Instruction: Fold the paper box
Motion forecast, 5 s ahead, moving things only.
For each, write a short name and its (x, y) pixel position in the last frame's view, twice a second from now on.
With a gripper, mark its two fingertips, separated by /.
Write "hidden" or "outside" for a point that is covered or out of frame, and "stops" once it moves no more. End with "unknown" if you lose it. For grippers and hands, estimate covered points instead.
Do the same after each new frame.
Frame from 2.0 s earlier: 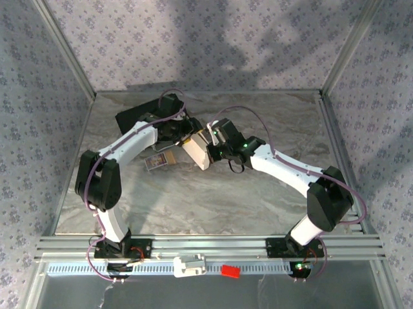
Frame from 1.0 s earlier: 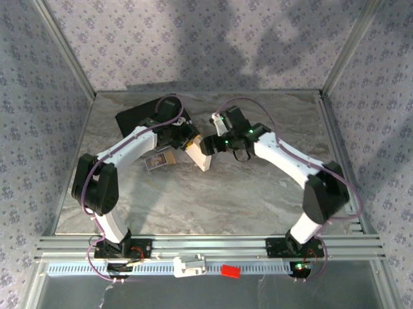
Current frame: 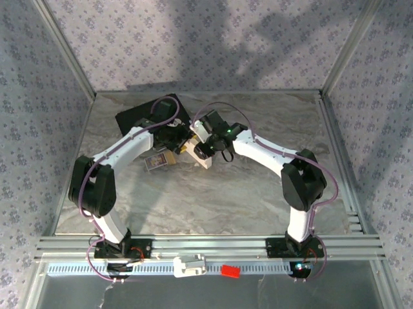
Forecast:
cream paper box: (196, 151) (193, 151) (197, 159) (199, 161) (200, 160) (202, 156) (204, 153) (203, 151) stops
robot's left gripper: (186, 147)/(194, 137) (174, 151)/(189, 133) (163, 149)/(174, 127) (174, 163)/(183, 142) (179, 164)/(183, 150) (178, 159)/(180, 151) (180, 153)/(182, 145) stops
robot's right gripper: (199, 152)/(206, 145) (199, 147)/(204, 142) (210, 168)/(214, 162) (212, 169)/(215, 163) (212, 169)/(215, 163) (213, 171)/(220, 159) (228, 149)/(239, 146) (226, 148)/(235, 144) (226, 149)/(229, 147) (226, 147)/(226, 147) (225, 149)/(225, 149)

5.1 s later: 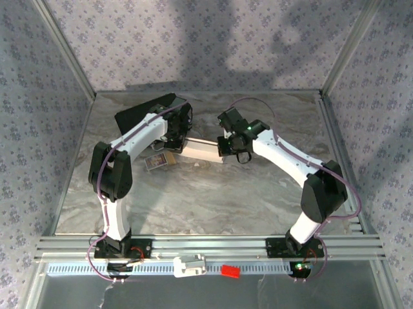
cream paper box: (201, 150) (201, 148) (201, 143) (202, 142) (207, 154) (210, 160) (210, 159) (214, 158) (222, 160) (226, 164) (227, 166)
robot's left gripper: (179, 150)/(180, 142) (179, 149)/(181, 141) (181, 147)/(183, 139) (183, 143)/(184, 138) (184, 158)/(185, 151) (186, 160)/(187, 154) (187, 160)/(188, 154) (187, 161)/(190, 148) (173, 146)/(184, 132) (181, 129)/(200, 134) (209, 155)/(215, 178)
robot's right gripper: (224, 150)/(225, 150) (224, 146)/(225, 146) (226, 140)/(226, 140) (227, 138)/(227, 138) (229, 153)/(244, 153) (240, 153)/(247, 171) (229, 154)/(230, 172) (228, 152)/(229, 161) (238, 151)/(239, 158) (245, 160)/(247, 167) (245, 159)/(247, 165)

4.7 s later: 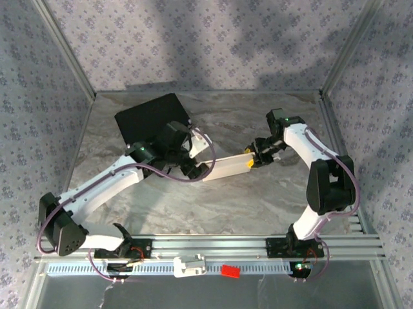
cream paper box: (226, 166) (227, 165) (230, 165) (215, 174) (204, 180) (204, 181) (204, 181) (204, 181) (204, 181) (204, 179) (204, 177)
robot's left gripper: (196, 149)/(208, 167) (212, 157)/(215, 174) (214, 164)/(215, 170) (197, 171)/(198, 177) (191, 177)/(192, 183) (190, 178)/(191, 184) (191, 177)/(191, 183) (191, 177)/(191, 183) stops
robot's right gripper: (246, 159)/(248, 165) (245, 159)/(247, 165) (245, 151)/(252, 165) (243, 144)/(254, 144) (232, 161)/(240, 156) (230, 167)/(236, 162) (231, 167)/(236, 163) (231, 168)/(233, 166) (232, 167)/(234, 165) (232, 166)/(232, 165) (231, 162)/(231, 162)

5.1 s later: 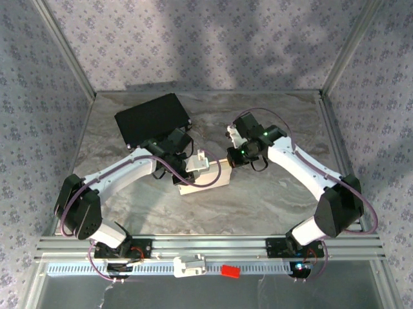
robot's left gripper: (192, 175)/(193, 180) (189, 175)/(191, 180) (188, 172)/(191, 178) (190, 172)/(192, 177) (182, 161)/(190, 172) (175, 154)/(187, 166) (166, 158)/(174, 163) (166, 163)/(172, 166) (165, 161)/(173, 165) (169, 163)/(172, 165) (170, 164)/(172, 165)

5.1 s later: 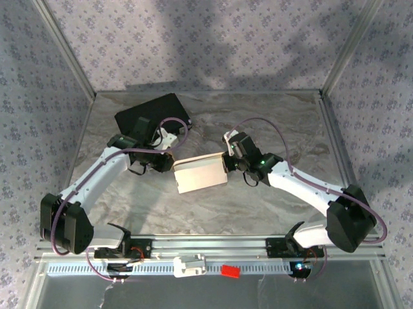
robot's left gripper: (170, 164)/(171, 165) (172, 164)/(173, 164) (174, 162)/(174, 163) (175, 160)/(175, 160) (178, 159)/(178, 159) (177, 150)/(177, 150) (176, 156)/(176, 156) (177, 150)/(178, 149) (174, 160)/(179, 158) (168, 155)/(179, 154) (193, 198)/(198, 200)

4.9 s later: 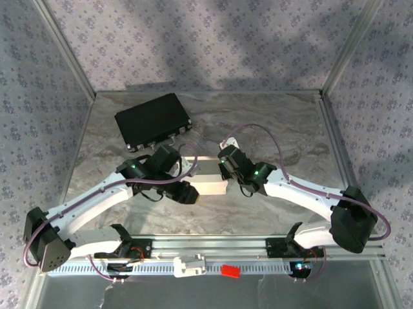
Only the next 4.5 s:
cream paper box: (200, 175) (196, 170) (194, 169) (191, 169) (188, 168) (183, 168) (181, 169) (182, 168) (183, 166) (183, 162)
robot's left gripper: (194, 198)/(198, 200) (194, 183)/(200, 184) (195, 174)/(208, 174) (185, 168)/(205, 158) (179, 169)/(198, 153) (177, 168)/(194, 151) (180, 169)/(189, 159) (182, 171)/(188, 160) (185, 167)/(189, 157) (185, 162)/(189, 154)
robot's right gripper: (227, 161)/(227, 161) (224, 161)/(225, 161) (223, 164)/(223, 164) (218, 165)/(219, 165) (211, 164)/(211, 164) (205, 167)/(205, 167) (203, 168)/(204, 168) (209, 159)/(218, 156) (214, 159)/(222, 155) (210, 158)/(217, 153)

